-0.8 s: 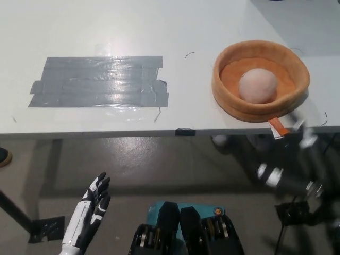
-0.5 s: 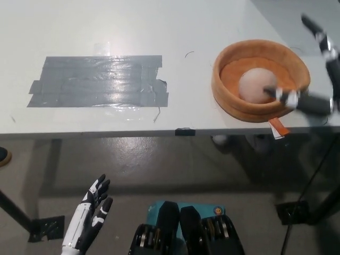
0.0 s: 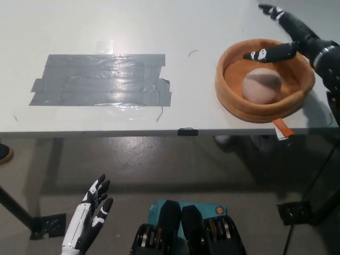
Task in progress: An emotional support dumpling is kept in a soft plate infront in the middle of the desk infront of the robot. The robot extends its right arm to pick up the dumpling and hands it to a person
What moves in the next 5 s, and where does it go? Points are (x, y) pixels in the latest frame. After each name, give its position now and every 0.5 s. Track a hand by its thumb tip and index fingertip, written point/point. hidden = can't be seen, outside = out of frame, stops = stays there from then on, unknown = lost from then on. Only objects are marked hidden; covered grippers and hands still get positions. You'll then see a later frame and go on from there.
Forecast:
pale pink plush dumpling: (259, 86) (259, 86) (259, 86) (259, 86) (262, 87) (266, 87) (277, 33) (287, 13) (272, 7) (226, 21) (210, 35)
orange plush plate: (261, 80) (261, 80) (261, 80) (261, 80) (262, 81) (267, 82) (267, 74) stops
left robot hand: (111, 199)/(104, 175) (111, 194)/(105, 171) (112, 193)/(106, 168) (112, 192)/(107, 167) (113, 190)/(108, 165) (114, 184)/(109, 159) (114, 173)/(110, 148) (116, 173)/(111, 148) (118, 174)/(112, 148) (119, 173)/(113, 148) (120, 172)/(113, 146)
right robot hand: (244, 56)/(259, 6) (239, 78)/(251, 40) (240, 88)/(249, 54) (241, 97)/(248, 66) (247, 99)/(253, 72) (254, 92)/(262, 70) (260, 35)/(274, 3) (271, 13)/(287, 1) (256, 7)/(273, 0) (210, 22)/(224, 0) (200, 41)/(210, 14)
human hand: outside outside outside outside outside outside outside outside (185, 27)/(204, 69) (193, 15)/(211, 60) (199, 18)/(199, 51)

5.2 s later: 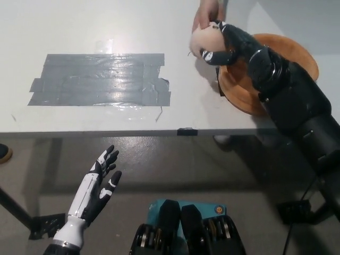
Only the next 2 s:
right robot hand: (202, 51)/(212, 23) (197, 52)/(212, 4) (197, 59)/(220, 0) (215, 177)/(233, 110) (221, 201)/(240, 152)

